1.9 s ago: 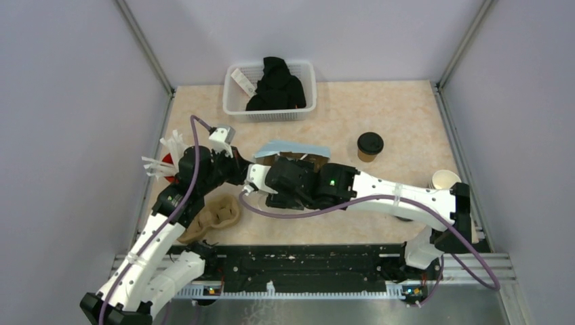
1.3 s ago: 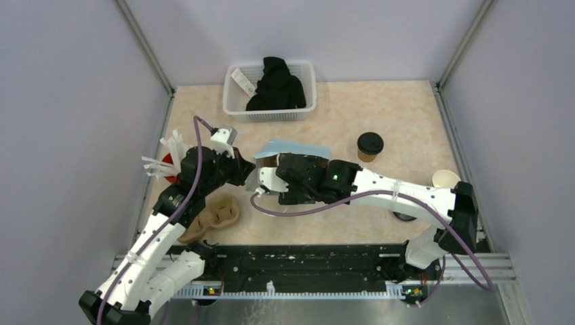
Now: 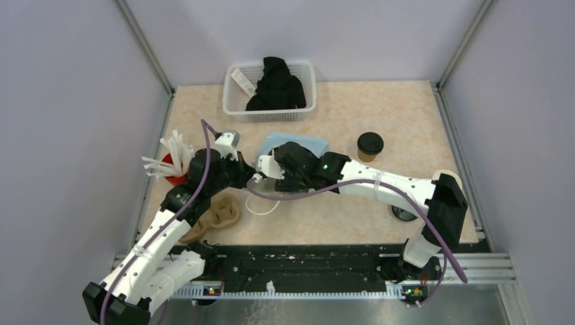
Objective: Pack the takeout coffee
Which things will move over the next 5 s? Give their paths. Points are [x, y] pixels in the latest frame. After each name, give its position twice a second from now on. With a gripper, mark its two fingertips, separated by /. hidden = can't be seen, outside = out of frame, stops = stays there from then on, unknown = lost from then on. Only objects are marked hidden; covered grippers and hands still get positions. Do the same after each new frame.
robot's left gripper: [255, 170]/[255, 170] [251, 153]/[251, 153] [251, 153]/[251, 153] [249, 151]/[249, 151] [249, 150]/[249, 150] [252, 158]/[252, 158] [254, 165]/[254, 165] stops
robot's right gripper: [298, 177]/[300, 155] [300, 173]/[301, 150] [296, 179]/[294, 156] [298, 176]/[299, 152] [301, 178]/[302, 154] [299, 172]/[297, 150] [299, 168]/[297, 146] [301, 162]/[300, 140] [301, 161]/[300, 140] [297, 157]/[297, 137] [294, 155]/[296, 135]

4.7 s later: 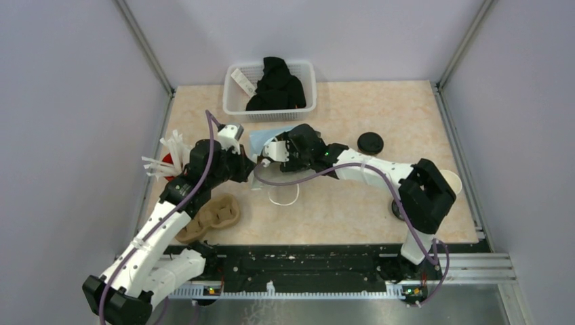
brown cardboard cup carrier: hidden hidden hidden [280, 153] [280, 160] [279, 160] stops
robot's left gripper: [255, 165]/[255, 165] [254, 161]/[254, 161] [250, 159]/[250, 159] [248, 158]/[248, 158] [248, 152]/[248, 152] [247, 147]/[247, 147] [246, 146]/[246, 146] [250, 148]/[250, 148] [257, 155]/[257, 155] [250, 162]/[261, 159] [246, 130]/[270, 132]
robot's right gripper: [297, 156]/[297, 136] [294, 155]/[296, 135] [292, 163]/[296, 137] [293, 170]/[299, 143] [293, 177]/[300, 150] [292, 179]/[300, 151] [292, 170]/[304, 140] [316, 138]/[342, 126] [306, 140]/[330, 136] [300, 143]/[325, 142] [296, 135]/[319, 138]

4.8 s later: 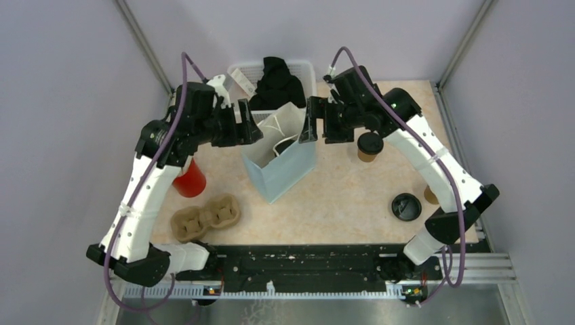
light blue paper bag: [279, 153] [279, 153] [279, 153] [279, 153] [282, 155] [291, 159] [300, 161] [305, 161] stops
brown coffee cup with black lid: [287, 153] [287, 153] [287, 153] [287, 153] [288, 154] [293, 157] [296, 159] stops
brown cardboard cup carrier: [279, 164] [279, 164] [279, 164] [279, 164] [283, 166] [291, 169] [299, 172] [305, 172] stops
robot's left gripper: [239, 137]/[262, 135] [250, 129]/[273, 138] [258, 113]/[273, 118] [257, 108]/[261, 107] [253, 125]/[253, 125] [267, 145]/[267, 145] [282, 168]/[282, 168] [294, 166]/[294, 166] [267, 164]/[280, 154] [256, 120]/[279, 117] [273, 101]/[295, 103]
robot's right gripper: [300, 140]/[324, 141] [288, 129]/[306, 140] [279, 127]/[287, 138] [292, 139]/[293, 141] [312, 147]/[312, 147] [321, 133]/[321, 133] [319, 126]/[320, 126] [314, 127]/[314, 127] [316, 124]/[319, 124] [324, 123]/[333, 122] [336, 117]/[355, 115]

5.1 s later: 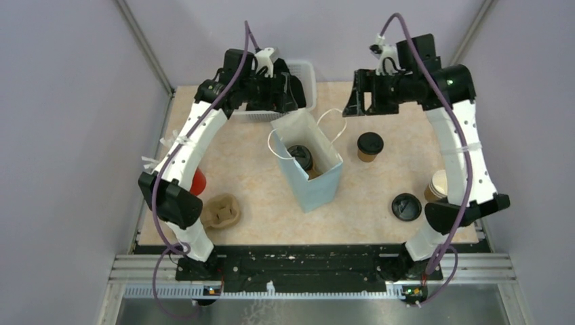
brown coffee cup with black lid: [299, 160] [299, 160] [299, 160] [299, 160] [299, 160] [299, 160] [299, 160] [298, 160] [293, 168] [290, 165] [287, 161]
brown coffee cup with black lid: [369, 146] [369, 146] [369, 146] [369, 146] [370, 146] [370, 146] [372, 139] [374, 98] [330, 97] [309, 121] [298, 147]
robot's left gripper: [277, 104]/[297, 107] [288, 110]/[298, 112] [290, 112]/[298, 113] [291, 113]/[298, 114] [291, 113]/[298, 114] [287, 115]/[297, 116] [291, 113]/[299, 114] [297, 115]/[297, 115] [282, 129]/[282, 129] [279, 122]/[279, 122] [277, 122]/[277, 122]
robot's right gripper: [344, 114]/[366, 113] [364, 123]/[392, 127] [360, 139]/[386, 138] [359, 144]/[383, 142] [361, 143]/[383, 141] [362, 143]/[383, 141] [363, 137]/[384, 136] [371, 98]/[394, 98] [338, 96]/[356, 89] [308, 124]/[325, 112] [295, 155]/[315, 137]

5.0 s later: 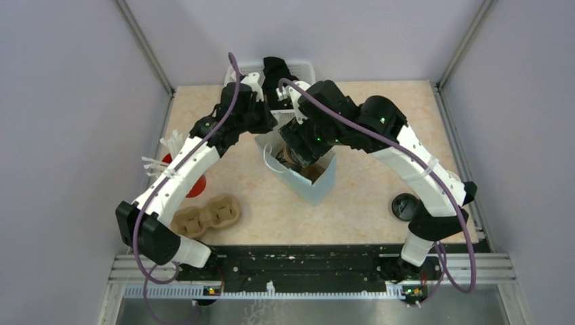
robot's left gripper: [277, 122]/[277, 122] [276, 118]/[276, 118] [275, 117]/[275, 117] [274, 122]/[274, 122] [274, 120]/[274, 120] [274, 120]/[274, 120] [274, 120]/[274, 120] [275, 121]/[275, 121] [273, 123]/[273, 123] [275, 124]/[275, 124] [277, 133]/[277, 133]
robot's right gripper: [296, 155]/[316, 137] [294, 162]/[313, 143] [292, 165]/[310, 147] [293, 172]/[310, 154] [295, 170]/[312, 152] [298, 167]/[316, 150] [300, 174]/[315, 155] [303, 176]/[318, 157] [307, 177]/[320, 157] [310, 176]/[323, 156] [316, 177]/[327, 156]

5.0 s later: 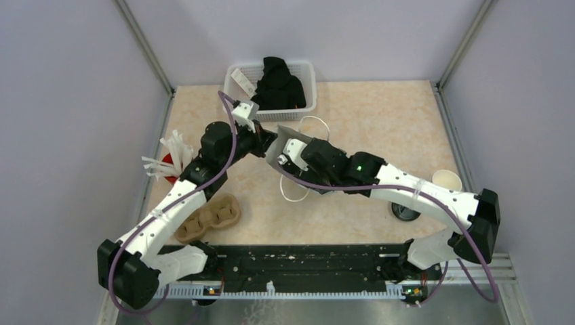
robot's left gripper: [277, 134]/[277, 134] [269, 142]/[269, 142] [269, 145]/[269, 145] [267, 150]/[267, 150] [267, 152]/[267, 152] [267, 154]/[267, 154] [268, 156]/[268, 156] [268, 154]/[268, 154] [267, 154]/[267, 154] [263, 151]/[263, 151] [263, 148]/[263, 148]
robot's right gripper: [316, 177]/[327, 156] [314, 183]/[323, 160] [316, 180]/[325, 159] [312, 183]/[321, 162] [317, 178]/[326, 157] [319, 175]/[330, 155] [318, 170]/[330, 152] [318, 168]/[328, 149] [318, 169]/[326, 150] [313, 169]/[320, 149] [310, 180]/[315, 159]

